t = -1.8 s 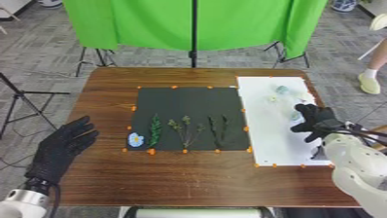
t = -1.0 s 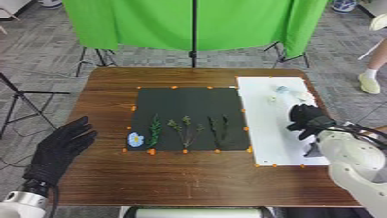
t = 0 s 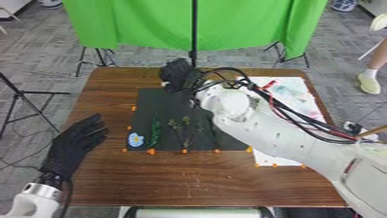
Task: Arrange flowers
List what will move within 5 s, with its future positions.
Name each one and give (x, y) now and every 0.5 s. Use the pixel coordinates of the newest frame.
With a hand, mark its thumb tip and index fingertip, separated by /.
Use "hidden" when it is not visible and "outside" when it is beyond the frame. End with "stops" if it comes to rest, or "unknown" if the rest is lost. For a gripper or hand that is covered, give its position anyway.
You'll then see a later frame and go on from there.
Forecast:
pale blue flower: (166, 84) (158, 96) (156, 99) (155, 101) (166, 115) (166, 115) (166, 115) (166, 116) (166, 115) (163, 108) (154, 100)
left hand: (100, 139)/(108, 130) (104, 137)/(112, 128) (105, 136)/(114, 127) (106, 135)/(115, 126) (106, 136)/(115, 127) (104, 138)/(112, 129) (103, 138)/(112, 129) (103, 138)/(112, 129) (104, 138)/(112, 129) (106, 137)/(114, 128) (108, 135)/(117, 127)
right hand: (166, 90)/(163, 81) (158, 100)/(153, 92) (156, 103)/(150, 94) (155, 104)/(149, 95) (158, 106)/(148, 93) (159, 107)/(148, 94) (161, 111)/(151, 99) (163, 116)/(156, 105) (165, 119)/(158, 109) (162, 112)/(156, 103) (155, 104)/(148, 95)

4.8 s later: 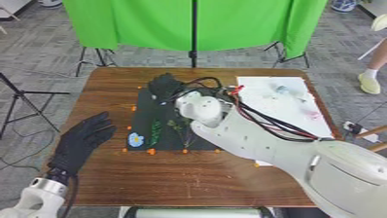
pale blue flower: (157, 97) (151, 104) (151, 109) stops
pink flower: (314, 116) (314, 116) (314, 116) (314, 116) (314, 116) hidden (314, 116) (314, 117) (307, 116) (262, 108) (211, 100)
left hand: (108, 136)/(116, 128) (109, 133)/(118, 125) (110, 133)/(118, 124) (108, 135)/(116, 127) (104, 140)/(112, 132) (103, 144)/(111, 136) (105, 145)/(112, 137) stops
right hand: (157, 102)/(151, 93) (152, 108)/(144, 99) (152, 108)/(144, 95) (149, 98)/(145, 81) (186, 84)/(186, 60) (261, 92)/(262, 68) (297, 118)/(299, 98) (310, 126)/(314, 113) (303, 121)/(307, 113) (261, 113)/(263, 104) (211, 104)/(210, 95)

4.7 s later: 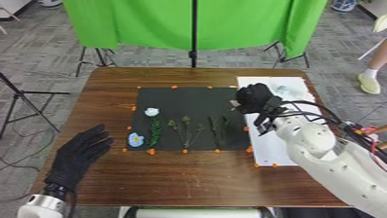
pink flower: (236, 103) (194, 97) (182, 109) (175, 114) stops
right hand: (235, 108)/(237, 99) (195, 102)/(193, 92) (185, 114)/(182, 104) (180, 116)/(175, 106) (189, 115)/(183, 103) (224, 110)/(223, 94) (260, 104)/(262, 86) (266, 103)/(270, 86) (265, 103)/(269, 88) (264, 103)/(268, 89) (268, 104)/(271, 94)

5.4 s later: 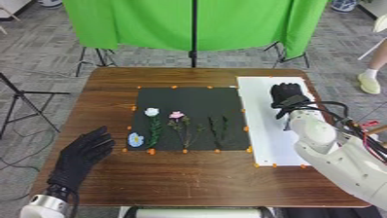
right hand: (272, 106)/(273, 98) (242, 102)/(239, 93) (201, 101)/(196, 93) (198, 108)/(193, 98) (195, 116)/(190, 104) (197, 118)/(192, 106) (205, 119)/(202, 105) (209, 133)/(208, 120) (209, 138)/(209, 126) (208, 139)/(207, 128) (206, 140)/(203, 129)

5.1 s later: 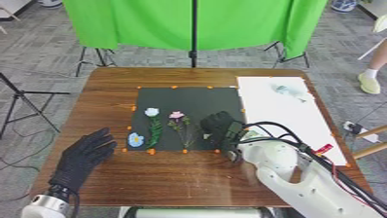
small white flower with yellow centre: (207, 135) (202, 127) (197, 119) (194, 120) (193, 126) stops
large ruffled white flower: (304, 97) (304, 97) (304, 97) (304, 97) (304, 97) (304, 97) (304, 97) (303, 98) (302, 99) (301, 100) (252, 100)
right hand: (206, 140)/(203, 129) (202, 132)/(198, 121) (197, 123)/(192, 114) (195, 120)/(190, 111) (194, 121)/(188, 110) (193, 122)/(187, 110) (225, 105)/(226, 86) (259, 99)/(260, 78) (275, 101)/(276, 86) (291, 103)/(292, 94) (249, 104)/(248, 95)

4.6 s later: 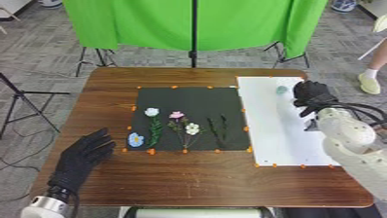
large ruffled white flower: (301, 100) (240, 99) (216, 103) (216, 110) stops
right hand: (294, 104)/(296, 95) (238, 104)/(236, 95) (215, 108)/(212, 98) (214, 114)/(212, 104) (218, 108)/(216, 94) (239, 100)/(239, 81) (268, 98)/(269, 79) (276, 97)/(275, 86) (274, 98)/(272, 90) (258, 111)/(255, 104) (242, 128)/(238, 120)

